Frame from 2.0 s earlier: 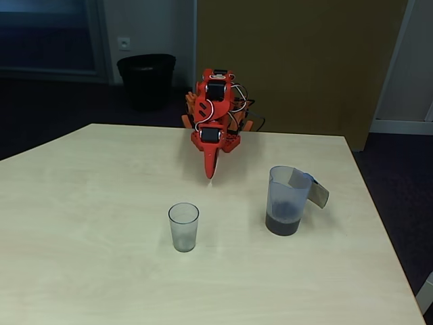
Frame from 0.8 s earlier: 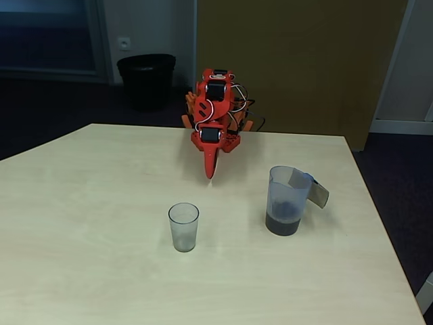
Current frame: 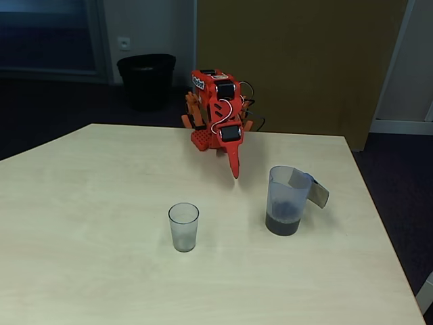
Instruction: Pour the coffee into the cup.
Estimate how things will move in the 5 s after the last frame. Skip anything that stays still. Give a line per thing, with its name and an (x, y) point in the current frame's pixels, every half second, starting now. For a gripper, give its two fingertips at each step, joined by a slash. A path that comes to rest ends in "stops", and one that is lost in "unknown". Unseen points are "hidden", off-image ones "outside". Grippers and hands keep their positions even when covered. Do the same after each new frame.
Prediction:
translucent blue pitcher: (291, 199) (291, 199) (291, 199) (291, 199) (291, 199) (291, 199) (292, 200) (290, 201) (285, 207) (281, 209) (278, 211)
gripper: (235, 180)/(235, 180) (262, 175)/(262, 175) (278, 175)/(274, 176) (303, 166)/(291, 176) (308, 167)/(294, 178) (315, 176)/(301, 187) (328, 183)/(315, 194) (329, 189)/(316, 198) (330, 193)/(318, 200) (321, 195)/(320, 196) (313, 198)/(312, 198)

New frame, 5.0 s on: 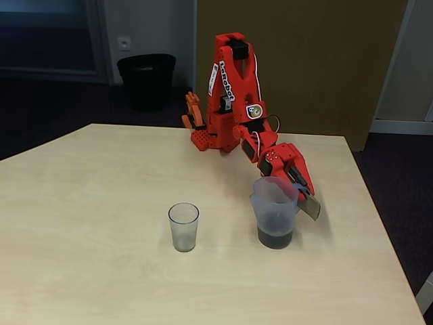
translucent blue pitcher: (278, 211) (270, 208) (252, 206) (244, 206) (241, 206) (239, 205) (237, 204) (235, 204) (235, 203) (236, 204) (239, 206)
gripper: (313, 198)/(312, 198) (307, 192)/(306, 192) (290, 188)/(289, 189) (281, 190)/(280, 190) (275, 188)/(274, 188) (271, 186)/(270, 187) (264, 182)/(264, 182) (259, 174)/(258, 175) (259, 177)/(259, 177) (263, 171)/(262, 172) (264, 177)/(263, 178)

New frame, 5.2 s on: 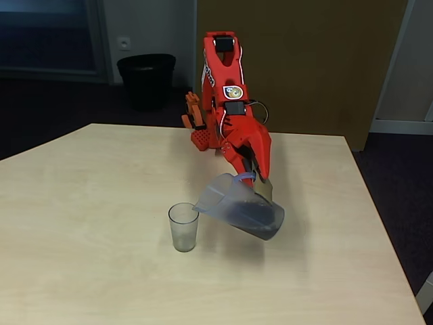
translucent blue pitcher: (241, 207) (241, 205) (239, 203) (239, 201) (238, 199) (239, 196) (239, 193) stops
gripper: (264, 179)/(264, 179) (262, 177)/(261, 178) (257, 175)/(256, 176) (253, 171)/(252, 172) (249, 167)/(249, 168) (248, 164)/(247, 165) (245, 160)/(245, 161) (245, 158)/(245, 159) (241, 157)/(240, 158) stops

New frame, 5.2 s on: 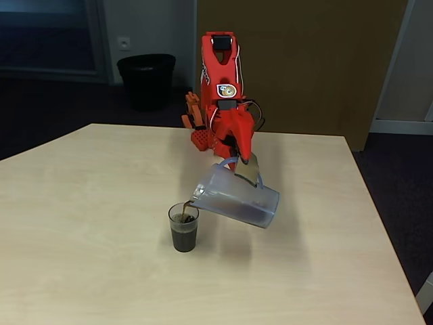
translucent blue pitcher: (237, 193) (232, 205) (261, 209) (302, 209) (306, 213) (310, 217) stops
gripper: (246, 161)/(245, 162) (259, 180)/(258, 181) (301, 192)/(300, 192) (335, 196)/(335, 196) (343, 201)/(343, 201) (346, 199)/(340, 203) (338, 203)/(331, 207) (332, 204)/(324, 208) (330, 204)/(323, 209) (327, 203)/(320, 207) (317, 200)/(310, 204)

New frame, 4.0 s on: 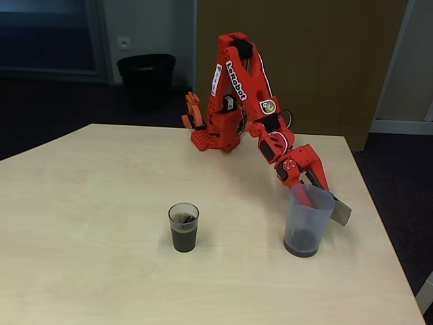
gripper: (330, 204)/(323, 209) (327, 203)/(320, 207) (317, 200)/(310, 204) (305, 192)/(300, 194) (291, 184)/(291, 184) (236, 194)/(236, 194) (212, 188)/(212, 188) (216, 180)/(216, 180) stops

